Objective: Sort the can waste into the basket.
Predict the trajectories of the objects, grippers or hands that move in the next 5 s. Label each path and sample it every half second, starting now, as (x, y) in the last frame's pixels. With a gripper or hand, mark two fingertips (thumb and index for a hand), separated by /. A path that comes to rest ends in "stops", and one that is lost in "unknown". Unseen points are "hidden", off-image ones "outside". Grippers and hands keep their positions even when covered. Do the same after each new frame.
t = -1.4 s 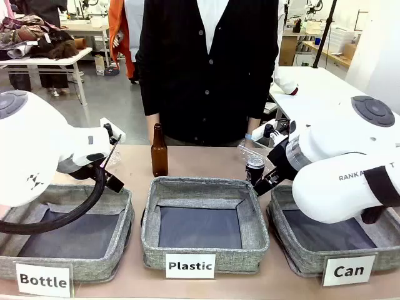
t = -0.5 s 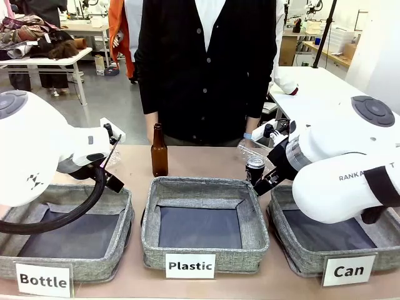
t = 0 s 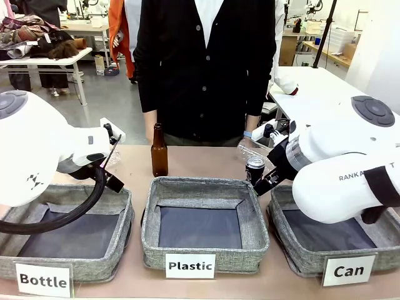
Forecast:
dark brown glass bottle: (159, 154) (159, 154) (159, 154) (159, 154) (159, 154) (159, 154) (154, 148) (145, 138) (110, 154) (80, 201) (71, 238)
hand on the left: (158, 148)/(153, 156) (158, 147)/(153, 155) (158, 147)/(153, 155) (157, 146)/(152, 154) (164, 149)/(152, 156) (171, 152)/(152, 157) (160, 147)/(149, 154) (139, 136)/(142, 149) (117, 157)/(99, 165) (96, 196)/(65, 202) (90, 208)/(56, 216)
robot's left gripper: (119, 190)/(97, 176) (125, 190)/(102, 176) (91, 155)/(81, 155) outside outside outside outside (28, 109)/(9, 131) (48, 116)/(27, 133) outside outside
robot's right gripper: (276, 175)/(255, 190) (278, 170)/(256, 184) (321, 141)/(301, 132) outside outside outside stops

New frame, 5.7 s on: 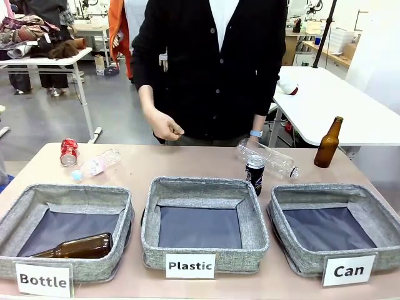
crushed red can: (69, 152) (69, 152) (69, 152) (69, 152) (68, 152) (68, 152) (37, 131) hidden hidden hidden hidden
small plastic bottle with blue cap: (97, 164) (97, 164) (97, 164) (97, 164) (97, 164) (97, 164) (98, 164) (120, 147) (153, 131) (178, 144) (194, 187)
hand on the left: (177, 137)/(183, 133) (164, 146)/(158, 155) (156, 146)/(151, 155) (145, 149)/(136, 156) (130, 155)/(110, 159) (116, 162)/(84, 162) (109, 170)/(74, 168) (125, 143)/(103, 156) (143, 125)/(144, 145) (156, 126)/(168, 148) (169, 133)/(172, 164)
hand on the right: (244, 149)/(250, 157) (242, 148)/(247, 157) (235, 147)/(239, 156) (231, 147)/(236, 156) (234, 147)/(239, 156) (236, 147)/(241, 156) stops
robot's left gripper: (4, 112)/outside (61, 124)/(39, 137) (77, 139)/(53, 147) (80, 146)/(56, 153) (81, 152)/(57, 158) (73, 157)/(69, 158) (61, 145)/(52, 147) outside outside outside (36, 171)/(36, 171)

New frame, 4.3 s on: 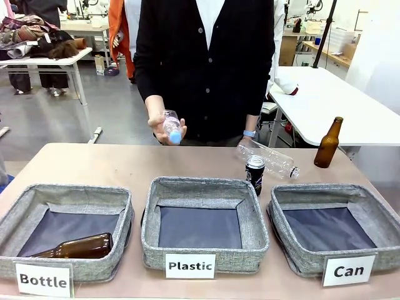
crushed red can: hidden hidden hidden hidden (69, 125) (137, 131) (180, 135) (202, 148) (260, 171) (312, 178) (344, 185)
small plastic bottle with blue cap: (172, 126) (188, 170) (204, 213) (216, 237) stops
hand on the left: (151, 123)/(166, 141) (164, 130)/(170, 158) (178, 137)/(174, 174) (184, 135)/(181, 158) (165, 139)/(163, 146) (147, 146)/(143, 155) (144, 147)/(140, 155) (144, 147)/(139, 156) outside outside outside
hand on the right: (238, 148)/(243, 157) (239, 147)/(244, 156) (239, 147)/(244, 156) (237, 146)/(242, 156) (231, 146)/(235, 155) (227, 145)/(232, 154) (227, 147)/(232, 156) (229, 148)/(234, 158) (231, 147)/(235, 156) outside outside
robot's left gripper: outside (24, 151)/(25, 152) (13, 177)/(14, 177) outside (35, 128)/(35, 129) (169, 130)/(168, 130) (206, 142)/(205, 143) (205, 141)/(204, 141) (289, 211)/(288, 209) (326, 212)/(325, 210) (356, 201)/(350, 194)

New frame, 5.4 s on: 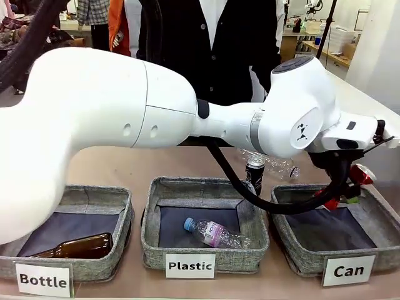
amber glass bottle: hidden hidden hidden (214, 112) (184, 122) (117, 159) (67, 210) (63, 224) (67, 229) (68, 232) (68, 232)
crushed red can: (344, 187) (360, 223) (358, 232) stops
hand on the left: outside outside (173, 144)/(167, 154) (189, 121)/(196, 135) (186, 117)/(180, 137) (132, 147)/(110, 159) (87, 200)/(52, 205) (84, 204)/(47, 208) (105, 182)/(77, 186) (154, 139)/(152, 150) (147, 146)/(143, 156)
hand on the right: outside outside (219, 124)/(228, 128) (224, 113)/(218, 125) outside (243, 139)/(248, 150) (242, 140)/(247, 151) (241, 141)/(245, 151) (237, 143)/(242, 152) (229, 147)/(234, 156) (227, 147)/(232, 156)
robot's left gripper: (353, 201)/(347, 192) (361, 204)/(345, 183) (349, 192)/(325, 170) (314, 181)/(287, 162) (276, 170)/(255, 153) (276, 166)/(254, 150) (188, 137)/(168, 136) (147, 133)/(135, 147) (164, 138)/(155, 149) (169, 134)/(159, 144) (83, 108)/(79, 131)

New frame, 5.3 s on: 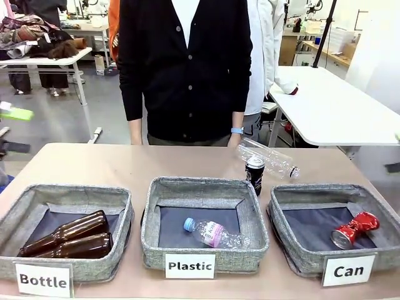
large clear plastic bottle: (267, 159) (267, 159) (267, 159) (267, 159) (267, 159) (267, 159) (268, 158) (268, 158) (242, 134) (220, 117) (207, 149)
hand on the left: (142, 147)/(138, 157) (144, 150)/(140, 160) (145, 145)/(140, 156) (152, 145)/(148, 155) (163, 146)/(158, 155) (165, 145)/(159, 155) (166, 145)/(160, 155) (167, 145)/(161, 155) (166, 145)/(161, 155) (163, 145)/(158, 154) (160, 143)/(156, 152)
hand on the right: (228, 147)/(233, 156) (229, 152)/(234, 161) (229, 147)/(234, 156) (226, 146)/(231, 154) (223, 143)/(230, 149) (246, 140)/(257, 147) (256, 144)/(274, 154) (258, 153)/(284, 165) (243, 129)/(259, 154) (229, 110)/(223, 147) (212, 141)/(232, 182)
robot's left gripper: (24, 118)/(28, 149) outside outside stops
robot's right gripper: (380, 167)/(390, 133) (326, 157)/(329, 116) (329, 155)/(333, 113) (329, 155)/(333, 113) (334, 152)/(312, 132) (347, 139)/(318, 129) (329, 143)/(313, 140) (385, 133)/(375, 129) outside (383, 142)/(372, 139) (324, 142)/(318, 148)

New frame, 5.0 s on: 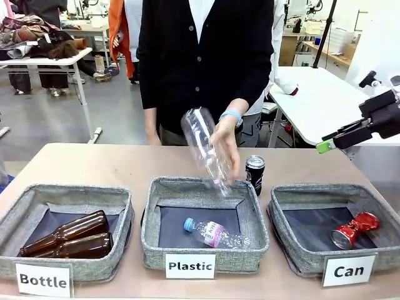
small plastic bottle with blue cap: (217, 234) (210, 239) (199, 246) stops
large clear plastic bottle: (207, 149) (204, 210) (204, 228) stops
hand on the left: (160, 143)/(156, 152) (159, 143)/(154, 152) (157, 144)/(152, 154) (152, 145)/(147, 155) (148, 146)/(143, 156) (147, 146)/(142, 156) (151, 146)/(146, 156) (158, 146)/(154, 156) (166, 146)/(161, 156) (171, 146)/(166, 156) (178, 146)/(174, 156)
hand on the right: (212, 141)/(232, 182) (211, 171)/(234, 198) (210, 142)/(216, 161) (222, 135)/(222, 141) (228, 146)/(233, 154) (226, 146)/(231, 155) (229, 146)/(234, 156) (234, 147)/(239, 156) (239, 147)/(244, 156) (244, 148)/(249, 157) (251, 149)/(256, 159)
robot's right gripper: (324, 142)/(318, 148) (355, 142)/(348, 146) (365, 147)/(358, 150) (303, 157)/(306, 173) (291, 164)/(298, 181) (274, 158)/(282, 177) (269, 161)/(279, 180) (261, 165)/(271, 182) (249, 169)/(260, 185) (244, 172)/(257, 188) (244, 176)/(253, 187)

